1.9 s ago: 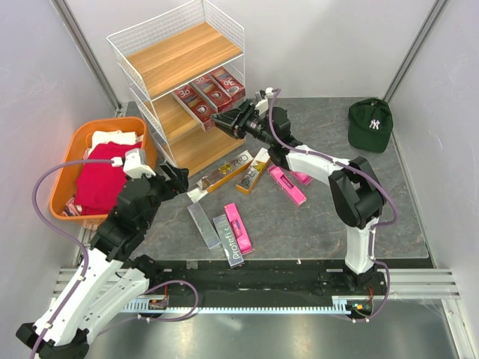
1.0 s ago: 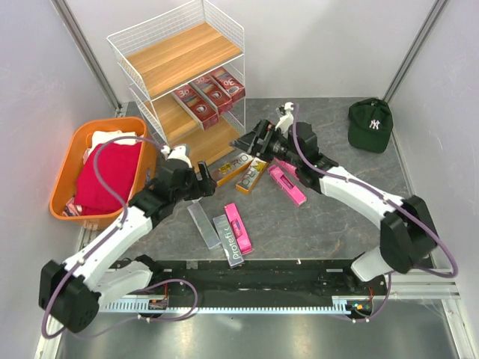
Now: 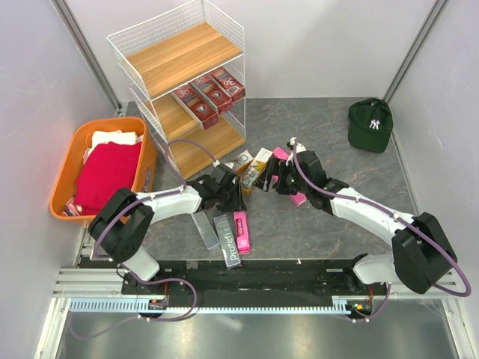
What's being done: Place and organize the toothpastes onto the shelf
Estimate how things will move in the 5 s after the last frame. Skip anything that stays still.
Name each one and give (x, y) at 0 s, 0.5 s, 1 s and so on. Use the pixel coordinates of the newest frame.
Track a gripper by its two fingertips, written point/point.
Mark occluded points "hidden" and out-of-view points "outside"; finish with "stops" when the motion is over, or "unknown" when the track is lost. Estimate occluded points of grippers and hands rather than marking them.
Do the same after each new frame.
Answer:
pink toothpaste box: (241, 229) (242, 220) (221, 208) (213, 197) (213, 192) (214, 191) (218, 173) (218, 126) (216, 82) (219, 53) (221, 37)
robot's left gripper: (237, 210)/(245, 209) (236, 196)/(244, 195) (208, 193)/(213, 189) (199, 187)/(201, 182) (200, 184)/(201, 179) (200, 185)/(201, 176) (194, 179)/(200, 168) (179, 181)/(191, 170) (178, 184)/(191, 173) (177, 185)/(190, 175) (178, 187)/(191, 177)
robot's right gripper: (254, 183)/(273, 186) (256, 183)/(275, 185) (239, 197)/(260, 192) (222, 212)/(243, 203) (221, 210)/(238, 204) (223, 208)/(230, 205) (229, 192)/(237, 189) (233, 138)/(239, 136) (230, 92)/(235, 93) (232, 71)/(236, 73) (233, 49)/(238, 52)

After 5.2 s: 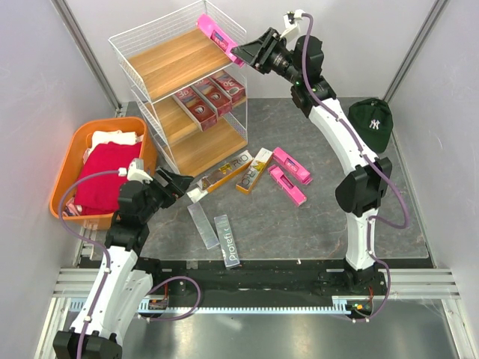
pink toothpaste box: (287, 185) (287, 185) (287, 185) (287, 185) (287, 185) (286, 186) (279, 183) (263, 180) (242, 184) (224, 186) (206, 187)
robot's left gripper: (178, 188)/(191, 177) (179, 190)/(192, 179) (180, 190)/(194, 180) (194, 189)/(208, 180) (219, 190)/(235, 185) (220, 188)/(236, 184) (220, 188)/(236, 183) (231, 183)/(243, 178) (239, 185)/(249, 180) (240, 185)/(244, 183) (207, 182)/(210, 180)
robot's right gripper: (232, 51)/(238, 55) (235, 61)/(249, 70) (244, 74)/(258, 81) (270, 124)/(291, 129) (284, 173)/(307, 176) (278, 194)/(299, 194) (279, 200)/(288, 199) (268, 193)/(277, 191) (245, 201)/(254, 197) (236, 205)/(256, 196) (231, 199)/(248, 195)

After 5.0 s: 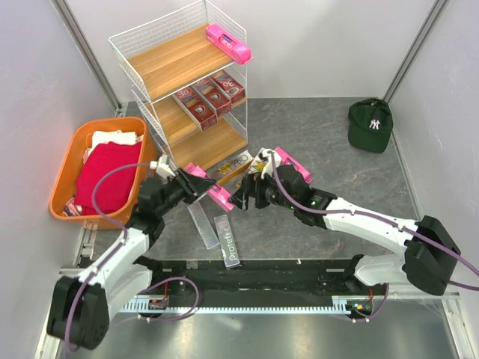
pink toothpaste box: (228, 43) (228, 43) (228, 43) (228, 43) (228, 43) (228, 43) (228, 43) (228, 43) (223, 37) stops
pink toothpaste box: (209, 187) (198, 188) (197, 187) (196, 187) (216, 173) (215, 131) (206, 80) (206, 48) (211, 40) (213, 49) (213, 49)
robot's left gripper: (212, 182)/(215, 180) (195, 183)/(196, 180) (197, 183)/(197, 180) (197, 186)/(197, 176) (189, 177)/(197, 167) (180, 180)/(193, 170) (180, 181)/(193, 171) (182, 184)/(194, 174) stops
robot's right gripper: (229, 199)/(248, 193) (223, 203)/(232, 205) (215, 200)/(219, 202) (215, 198)/(217, 200) (234, 183)/(236, 185) (249, 178)/(253, 177) (234, 106)/(236, 104) (226, 68)/(230, 70) (230, 58)/(233, 60) (227, 54)/(234, 61) (228, 66)/(236, 74)

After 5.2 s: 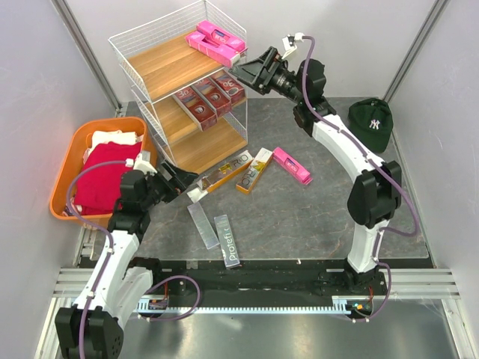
pink toothpaste box: (292, 165) (292, 165) (292, 165) (291, 166) (288, 167) (289, 172) (274, 168) (244, 184) (232, 190) (219, 190) (208, 189)
robot's left gripper: (183, 185)/(196, 175) (186, 183)/(199, 174) (209, 187)/(223, 181) (217, 189)/(230, 183) (217, 188)/(230, 183) (217, 188)/(231, 182) (218, 186)/(231, 180) (222, 185)/(234, 179) (228, 181)/(232, 178) (211, 178)/(215, 175) (201, 180)/(203, 177)
robot's right gripper: (231, 70)/(239, 77) (259, 97)/(278, 99) (286, 147)/(309, 151) (283, 157)/(304, 161) (279, 171)/(298, 175) (286, 181)/(296, 182) (281, 176)/(290, 176) (240, 198)/(249, 194) (232, 205)/(240, 201) (221, 195)/(238, 189) (225, 192)/(231, 197)

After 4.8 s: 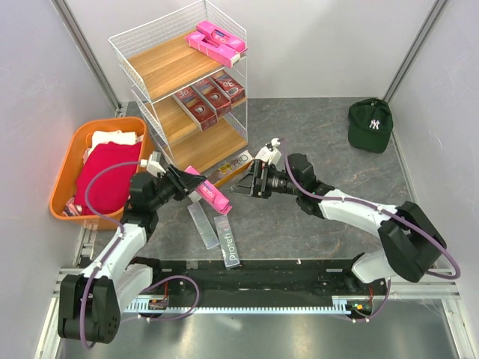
pink toothpaste box: (208, 190) (207, 188) (206, 187) (206, 187) (206, 186) (206, 180) (209, 158) (204, 101) (195, 65) (192, 53) (195, 53)
robot's left gripper: (202, 181)/(205, 177) (202, 176)/(203, 173) (201, 175)/(202, 172) (202, 175)/(203, 172) (202, 176)/(203, 173) (194, 171)/(201, 164) (177, 172)/(188, 167) (176, 173)/(188, 167) (177, 176)/(189, 169) (178, 178)/(190, 171) (179, 170)/(191, 164)
robot's right gripper: (229, 191)/(240, 193) (227, 196)/(231, 203) (223, 203)/(227, 209) (218, 202)/(219, 207) (218, 203)/(218, 206) (219, 198)/(220, 200) (226, 177)/(229, 177) (221, 134)/(225, 133) (205, 83)/(211, 83) (206, 81)/(211, 83) (201, 73)/(209, 76)

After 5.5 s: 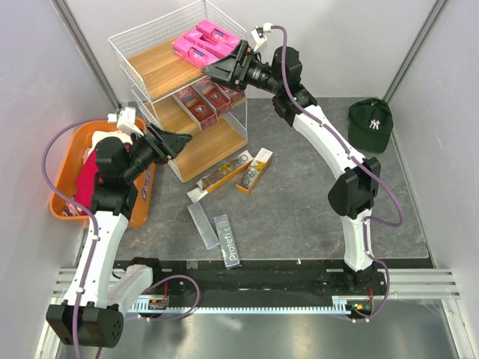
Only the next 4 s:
silver Protefix box: (227, 241) (227, 241) (227, 241) (227, 241) (227, 241) (227, 242) (228, 243) (229, 239) (225, 220)
robot's left gripper: (182, 139)/(190, 135) (184, 141)/(193, 138) (187, 152)/(197, 148) (211, 183)/(222, 179) (216, 210)/(229, 205) (213, 218)/(227, 214) (217, 226)/(232, 224) (225, 226)/(234, 225) (220, 200)/(228, 197)
robot's right gripper: (203, 71)/(212, 79) (210, 75)/(218, 83) (232, 111)/(243, 120) (253, 165)/(270, 169) (260, 193)/(278, 198) (259, 192)/(277, 197) (259, 192)/(277, 196) (259, 192)/(277, 195) (257, 188)/(276, 189)

